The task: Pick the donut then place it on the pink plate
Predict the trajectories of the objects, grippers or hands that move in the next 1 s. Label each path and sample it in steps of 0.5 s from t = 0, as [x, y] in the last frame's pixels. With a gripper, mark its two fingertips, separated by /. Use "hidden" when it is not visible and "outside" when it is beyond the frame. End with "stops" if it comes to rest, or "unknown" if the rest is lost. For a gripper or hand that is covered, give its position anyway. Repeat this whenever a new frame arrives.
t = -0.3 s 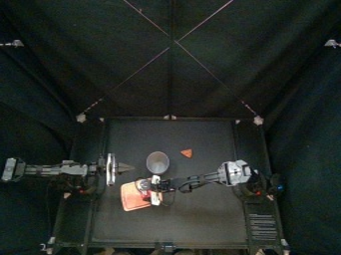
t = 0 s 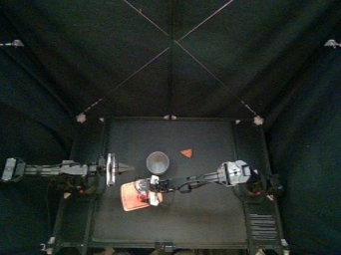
right gripper: [141, 188]/[142, 201] [142, 183]/[143, 200] [165, 177]/[164, 193]

